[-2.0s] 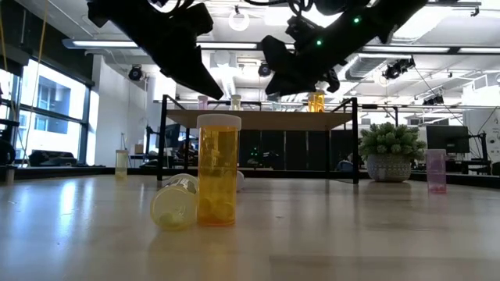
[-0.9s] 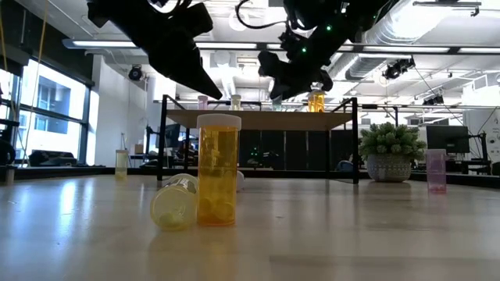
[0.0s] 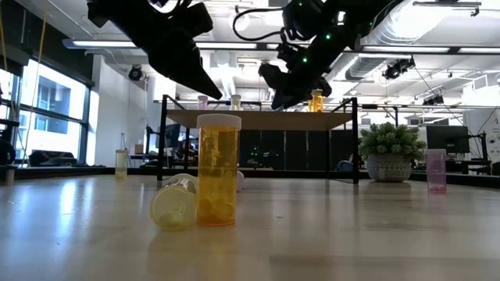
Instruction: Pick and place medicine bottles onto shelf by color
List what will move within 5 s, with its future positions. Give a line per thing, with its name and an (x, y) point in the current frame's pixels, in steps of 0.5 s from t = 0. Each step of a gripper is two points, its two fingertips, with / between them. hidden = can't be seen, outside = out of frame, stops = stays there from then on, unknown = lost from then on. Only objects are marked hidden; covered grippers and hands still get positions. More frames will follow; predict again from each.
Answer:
robot's right gripper: (273, 108)/(278, 109) (272, 109)/(278, 110) (272, 108)/(281, 110) (273, 111)/(282, 112) (273, 111)/(282, 113) (275, 113)/(285, 115) (277, 113)/(286, 114) (281, 112)/(291, 113) (283, 106)/(292, 107) (294, 78)/(304, 81) (307, 45)/(315, 50)

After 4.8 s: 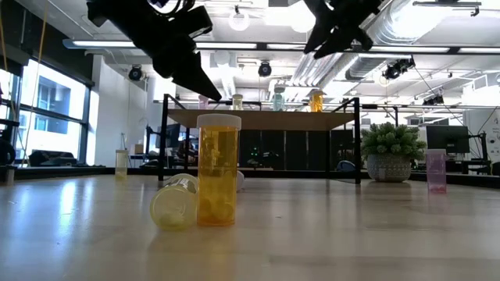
robot's left gripper: (218, 97)/(219, 99) (195, 98)/(195, 98) (139, 89)/(139, 87) (107, 107)/(111, 106) (100, 127)/(111, 125) (102, 136)/(113, 139) (96, 155)/(111, 156) (101, 159)/(117, 158) (108, 158)/(124, 158) (107, 162)/(122, 161) (114, 163)/(127, 162)
robot's right gripper: (305, 54)/(313, 58) (302, 36)/(309, 42) (302, 25)/(308, 34) (296, 34)/(302, 43) (291, 33)/(297, 43) (293, 37)/(299, 41) (296, 46)/(303, 49) (296, 53)/(304, 55) (294, 55)/(302, 58) stops

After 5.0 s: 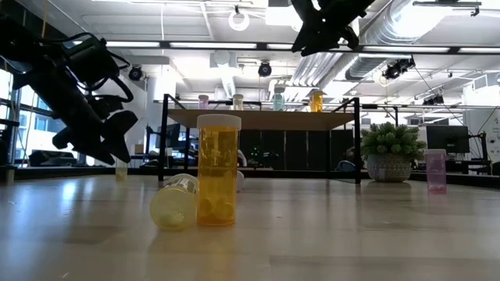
pale yellow medicine bottle: (121, 163) (121, 163) (121, 163) (121, 163) (121, 163) (128, 139) (141, 99) (153, 60) (170, 36) (183, 35) (187, 46)
robot's left gripper: (114, 163)/(127, 162) (114, 168)/(128, 168) (117, 175)/(131, 176) (119, 177)/(127, 178) (120, 178)/(126, 178) (119, 162)/(125, 162) (127, 116)/(133, 117) (152, 71)/(155, 69) (179, 44)/(179, 38) (191, 57)/(190, 51) (189, 74)/(187, 68)
robot's right gripper: (292, 52)/(300, 56) (292, 52)/(300, 56) (292, 52)/(300, 56) (292, 52)/(300, 56) (292, 52)/(300, 56) (291, 53)/(299, 57) (292, 56)/(300, 59) (286, 53)/(292, 58) (268, 20)/(269, 30) outside/(244, 12) (221, 10)/(222, 26)

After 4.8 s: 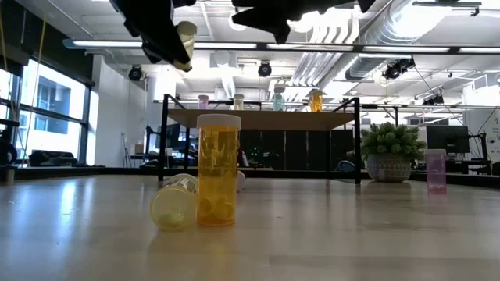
pale yellow medicine bottle: (184, 47) (191, 45) (199, 44) (205, 49) (198, 58) (193, 63) (195, 62) (198, 60) (198, 60) (209, 59) (221, 63)
robot's left gripper: (189, 70)/(187, 64) (190, 73)/(189, 68) (204, 66)/(204, 61) (212, 70)/(213, 66) (201, 82)/(201, 78) (195, 86)/(194, 82) (200, 81)/(199, 77) (202, 81)/(202, 77) (202, 81)/(202, 77) (202, 83)/(203, 77) (198, 78)/(200, 72)
robot's right gripper: (232, 4)/(232, 20) (208, 16)/(210, 30) (199, 7)/(201, 23) (201, 18)/(203, 33) (201, 19)/(203, 32) (193, 42)/(196, 52) (193, 42)/(196, 53) (195, 47)/(197, 54) (196, 48)/(198, 54) (208, 47)/(210, 52) (235, 29)/(237, 33)

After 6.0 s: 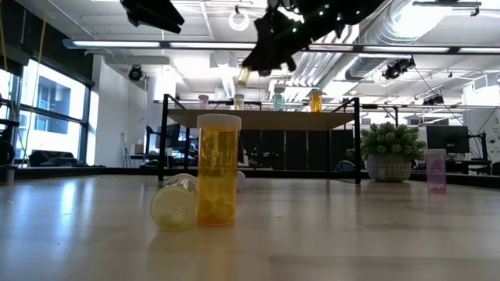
pale yellow medicine bottle: (245, 73) (242, 79) (240, 81) (237, 94) (238, 96) (239, 98) stops
robot's right gripper: (243, 66)/(247, 70) (238, 70)/(243, 74) (235, 77)/(240, 80) (235, 90)/(239, 92) (236, 93)/(240, 94) (236, 93)/(240, 94) (235, 92)/(241, 95) (235, 92)/(241, 94) (234, 85)/(240, 87) (236, 71)/(242, 73) (250, 48)/(255, 51)

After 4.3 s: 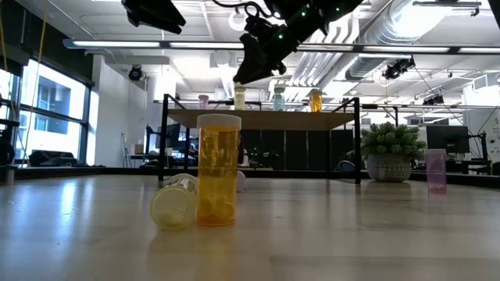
robot's left gripper: (181, 32)/(185, 25) (179, 36)/(182, 29) (178, 36)/(182, 30) (179, 35)/(182, 27) (175, 29)/(173, 12) (165, 18)/outside (156, 34)/(150, 17) (137, 26)/(123, 1) stops
robot's right gripper: (234, 80)/(240, 82) (246, 60)/(251, 63) (266, 39)/(269, 44) (293, 35)/(292, 43) (307, 60)/(301, 69) (308, 70)/(303, 83) (282, 8)/(273, 39) outside/(239, 23) (225, 56)/(214, 80) (227, 66)/(215, 87) (219, 110)/(210, 122)

